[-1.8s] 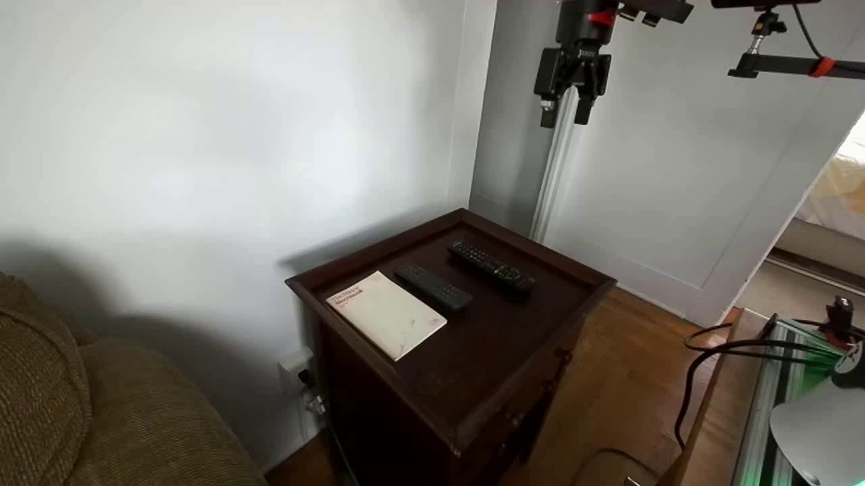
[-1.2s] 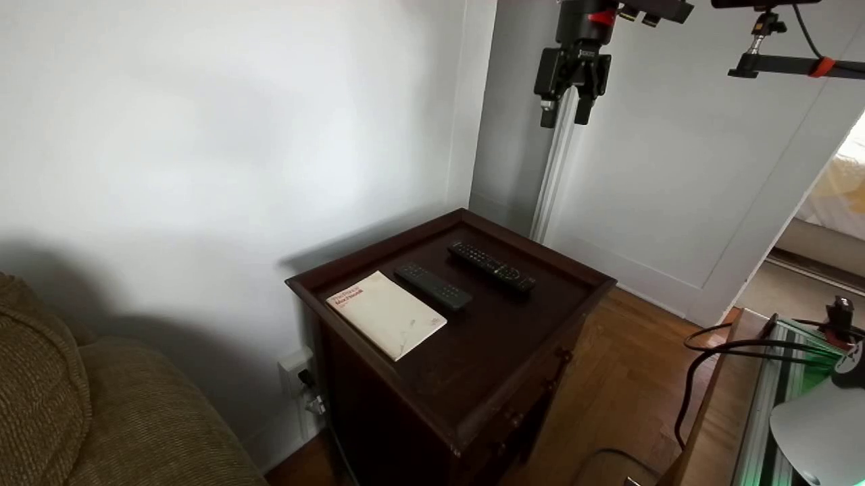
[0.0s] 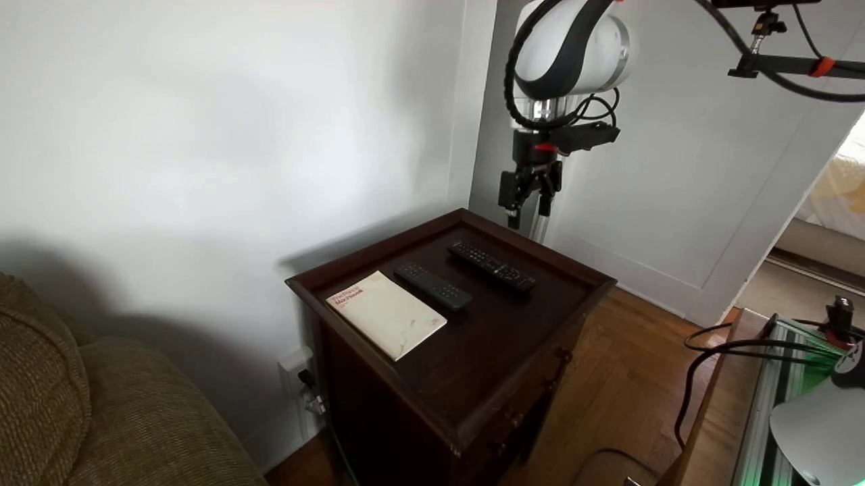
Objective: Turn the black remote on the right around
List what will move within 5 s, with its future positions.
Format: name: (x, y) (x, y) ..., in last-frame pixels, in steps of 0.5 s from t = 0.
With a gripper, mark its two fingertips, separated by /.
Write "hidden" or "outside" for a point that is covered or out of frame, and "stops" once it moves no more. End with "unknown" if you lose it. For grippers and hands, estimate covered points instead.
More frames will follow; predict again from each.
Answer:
gripper: (542, 216)/(515, 228) (529, 234)/(503, 247) (527, 239)/(501, 251) (502, 249)/(478, 262) (494, 255)/(472, 269) (490, 265)/(477, 273) (494, 264)/(476, 268) (491, 263)/(469, 262) (498, 261)/(476, 257) stops

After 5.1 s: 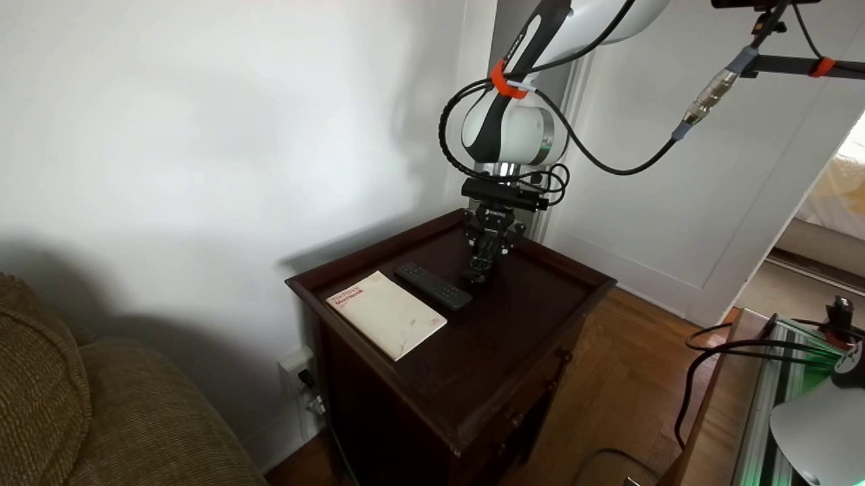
gripper: (497, 262)/(476, 257) (496, 263)/(475, 257) (500, 255)/(464, 245) (505, 242)/(467, 239) (509, 242)/(473, 248) (514, 230)/(486, 245) (511, 225)/(489, 244) (500, 226)/(492, 251) (495, 227)/(490, 252) (480, 231)/(486, 256) (478, 238)/(492, 262)

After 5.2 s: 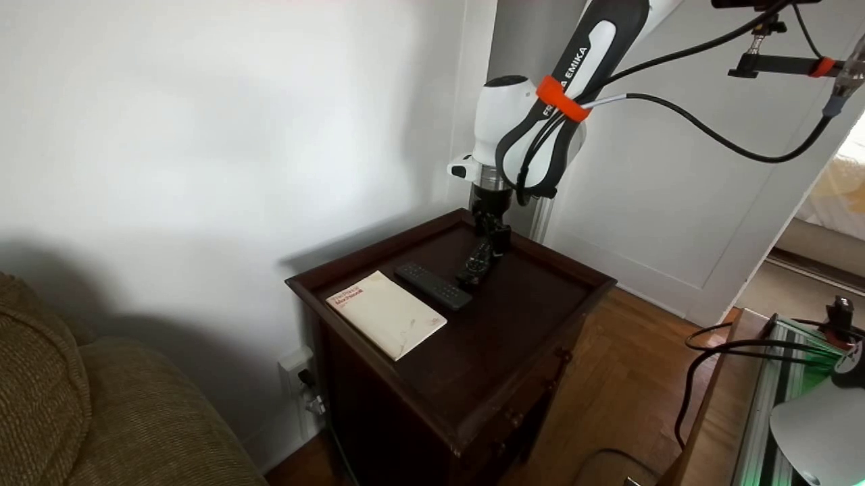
gripper: (479, 237)/(493, 261) (475, 240)/(493, 263) (471, 241)/(492, 263) (474, 247)/(498, 266) (475, 254)/(492, 267) (479, 257)/(493, 267) (480, 258)/(488, 269) (483, 258)/(482, 270) (487, 263)/(478, 273) stops

